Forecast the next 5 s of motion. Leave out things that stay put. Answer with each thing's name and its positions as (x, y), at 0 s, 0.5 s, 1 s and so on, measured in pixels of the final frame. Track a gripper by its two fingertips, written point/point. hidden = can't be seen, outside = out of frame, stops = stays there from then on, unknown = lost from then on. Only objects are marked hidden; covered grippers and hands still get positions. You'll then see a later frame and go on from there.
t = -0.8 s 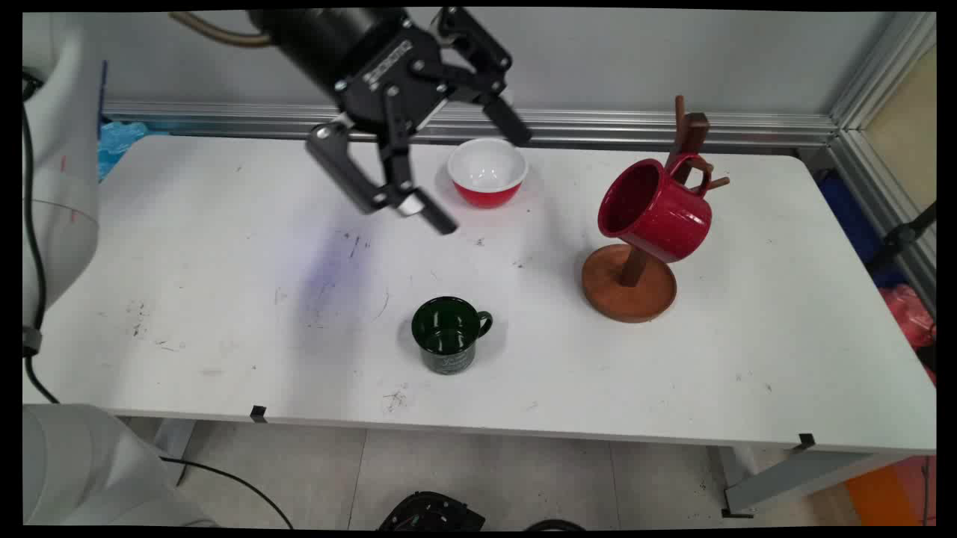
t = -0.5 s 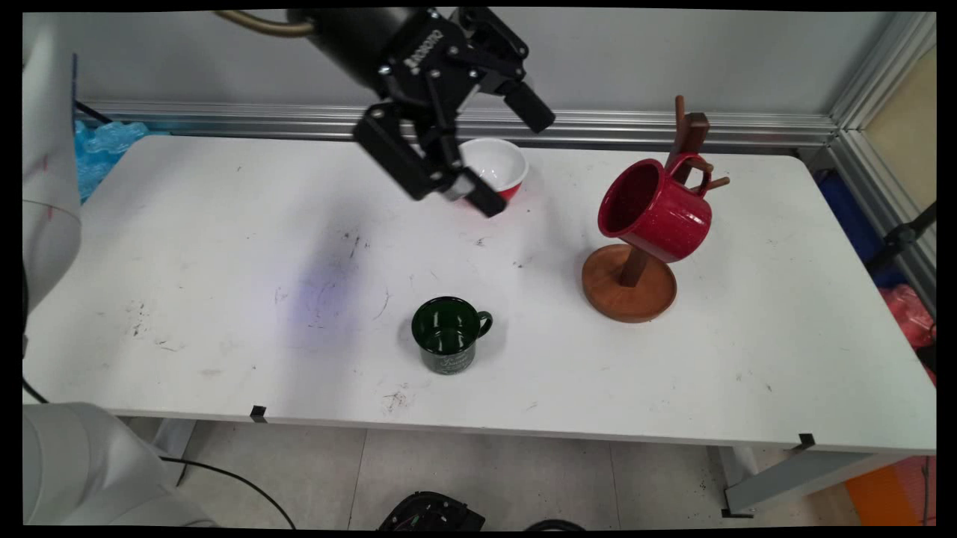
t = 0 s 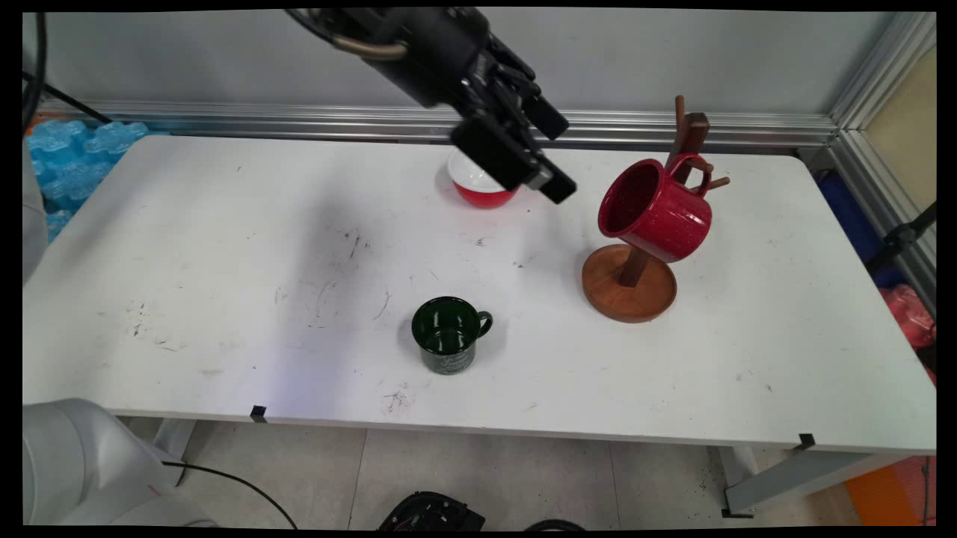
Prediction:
red mug: (656, 209) (656, 209) (656, 209) (656, 209) (656, 209) (658, 209) (661, 209) (672, 204) (677, 196) (662, 195) (606, 170)
black robot gripper: (568, 193)/(562, 131) (631, 204)/(600, 170) (669, 221)/(631, 189) (695, 235)/(653, 203) (703, 241)/(661, 211) (700, 240)/(673, 220) (698, 240)/(682, 227) (707, 235)/(698, 228) (713, 230)/(704, 224) (698, 233)/(689, 226) (640, 210)/(633, 202)

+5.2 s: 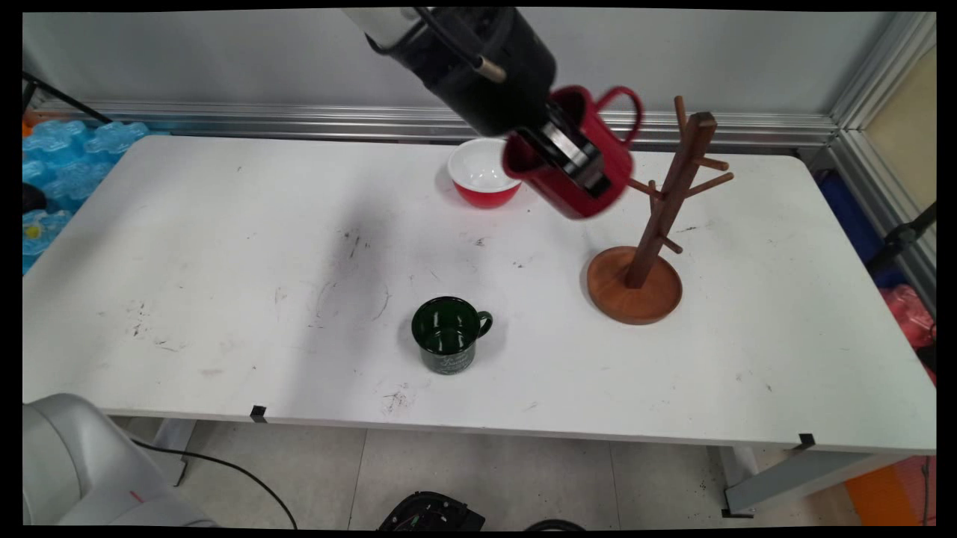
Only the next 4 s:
red mug: (570, 151) (522, 124) (504, 135) (488, 168) (478, 199) (466, 222) (459, 234) (459, 240) (458, 242)
black robot gripper: (603, 191)/(597, 182) (559, 155)/(552, 150) (538, 162)/(530, 157) (519, 191)/(510, 185) (505, 223)/(496, 217) (491, 246)/(482, 240) (484, 256)/(476, 250) (487, 264)/(472, 254) (496, 273)/(455, 245)

